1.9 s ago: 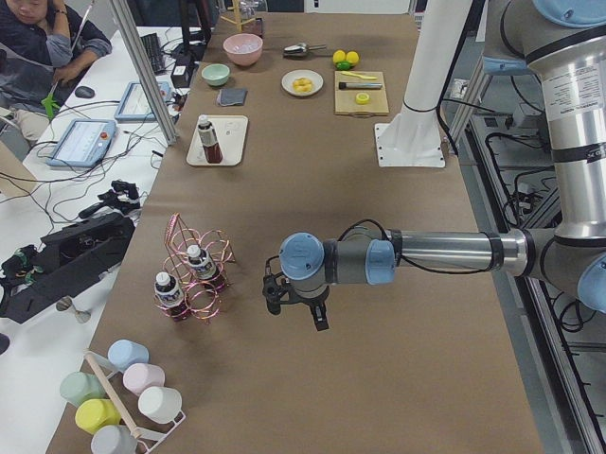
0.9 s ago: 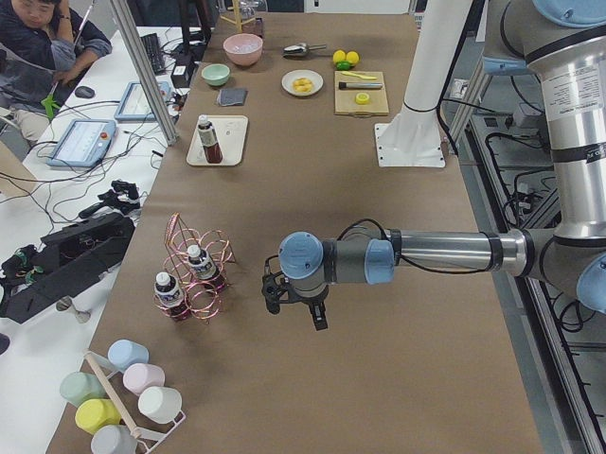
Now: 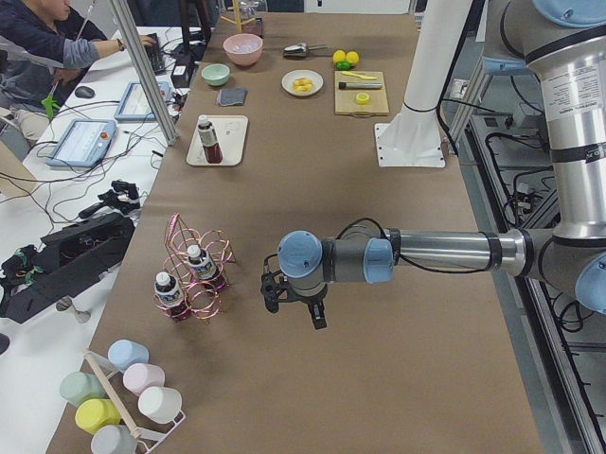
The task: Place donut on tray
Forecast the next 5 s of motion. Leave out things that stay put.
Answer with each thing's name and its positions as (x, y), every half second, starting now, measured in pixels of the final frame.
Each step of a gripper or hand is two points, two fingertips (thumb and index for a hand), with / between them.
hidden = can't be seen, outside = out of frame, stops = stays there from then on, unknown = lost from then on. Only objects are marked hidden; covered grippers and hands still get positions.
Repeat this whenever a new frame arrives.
white plate with donut: (302, 83) (302, 83) (302, 83) (302, 83) (302, 83) (302, 83) (301, 83) (297, 84) (271, 91) (245, 98) (223, 106)
left gripper: outside outside outside (298, 44)/(300, 42) (300, 53)/(302, 50) (304, 68)/(306, 64) (306, 75)/(308, 72) (304, 74)/(305, 72) (281, 80)/(283, 78) (258, 87)/(260, 85) (239, 95)/(241, 93)
hand on the left: (148, 44)/(156, 41) (141, 44)/(151, 41) (105, 33)/(110, 28) (57, 17)/(52, 9) (35, 34)/(29, 29) (35, 79)/(33, 81) (38, 107)/(40, 114) (45, 113)/(48, 120) (47, 112)/(50, 119) stops

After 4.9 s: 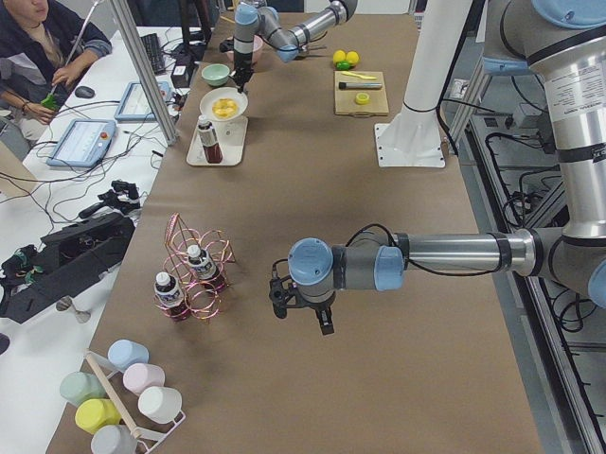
white plate with donut: (223, 104) (223, 117) (223, 129) stops
left gripper: (240, 93)/(241, 91) (236, 104)/(239, 101) (235, 110)/(240, 107) (247, 85)/(254, 81) (258, 61)/(267, 55) outside outside outside outside outside outside
hand on the left: (51, 111)/(54, 116) (51, 111)/(53, 117) (48, 106)/(51, 112) (35, 73)/(34, 72) (22, 39)/(16, 32) (19, 31)/(13, 22) (20, 31)/(13, 23) (23, 37)/(17, 29) (31, 58)/(29, 52) (49, 104)/(57, 108) (50, 106)/(58, 110)

